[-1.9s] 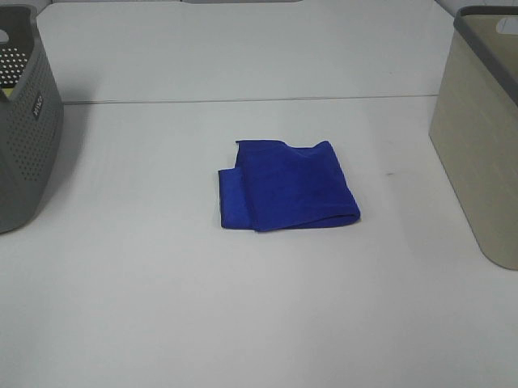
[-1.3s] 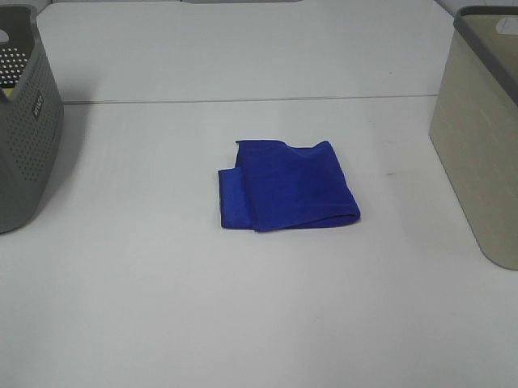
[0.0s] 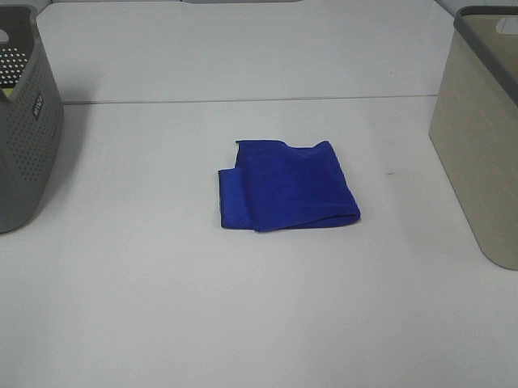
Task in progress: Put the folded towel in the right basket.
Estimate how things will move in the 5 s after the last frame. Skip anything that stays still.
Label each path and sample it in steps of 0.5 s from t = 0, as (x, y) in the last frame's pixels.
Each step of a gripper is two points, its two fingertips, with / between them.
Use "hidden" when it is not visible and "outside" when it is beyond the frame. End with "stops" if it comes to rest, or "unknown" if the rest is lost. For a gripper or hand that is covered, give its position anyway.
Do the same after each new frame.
black robot gripper: outside outside outside outside outside outside outside outside (302, 124)/(350, 150) (294, 156)/(344, 167) (296, 177)/(349, 186)

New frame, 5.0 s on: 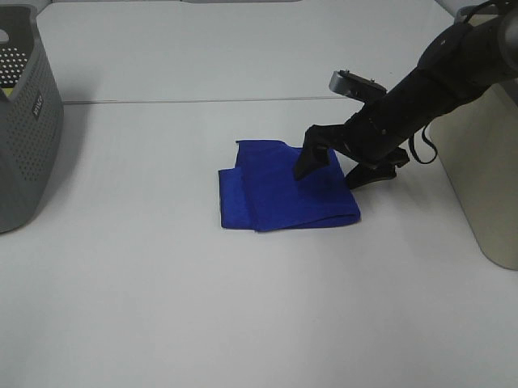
folded blue towel: (288, 187) (273, 188) (248, 190) (249, 190) (275, 163) (311, 115) hidden hidden hidden hidden hidden
black robot gripper: (296, 177)/(349, 186) (280, 191)/(335, 194) (257, 206)/(308, 201) (272, 212)/(297, 204) (300, 176)/(309, 172) (327, 118)/(336, 114) outside outside outside outside outside

